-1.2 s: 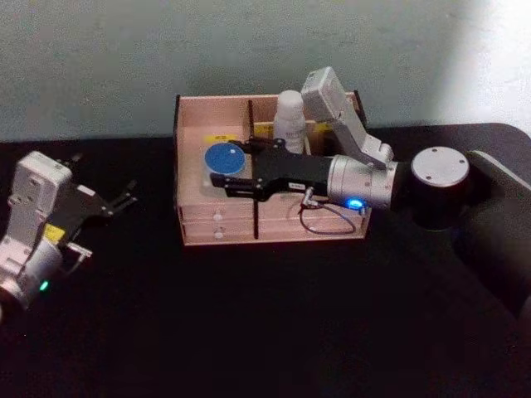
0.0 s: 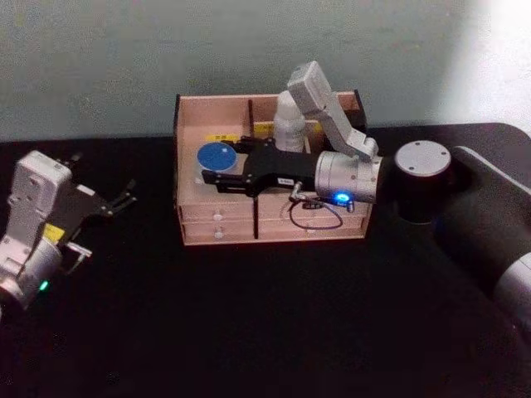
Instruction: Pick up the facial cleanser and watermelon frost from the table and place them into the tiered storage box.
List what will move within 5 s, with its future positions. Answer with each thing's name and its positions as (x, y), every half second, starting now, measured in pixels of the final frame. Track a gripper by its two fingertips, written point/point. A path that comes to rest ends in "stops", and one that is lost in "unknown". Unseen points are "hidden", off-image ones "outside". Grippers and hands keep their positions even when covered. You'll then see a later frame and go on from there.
robot's right gripper: (206, 172)/(222, 145) (207, 170)/(224, 144) (207, 171)/(224, 144) (207, 172)/(225, 145) (205, 177)/(228, 141) (205, 176)/(228, 140) (203, 166)/(226, 129) (211, 165)/(234, 124) (262, 186)/(286, 141) (341, 188)/(374, 149) (408, 179)/(455, 149)

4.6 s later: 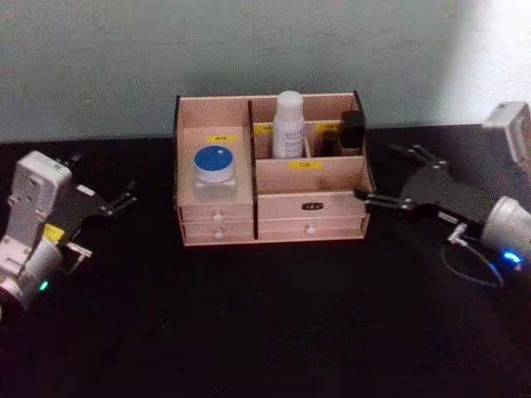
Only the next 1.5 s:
robot's right gripper: (359, 185)/(394, 148) (415, 180)/(463, 150) (415, 201)/(460, 171) (414, 201)/(459, 171)

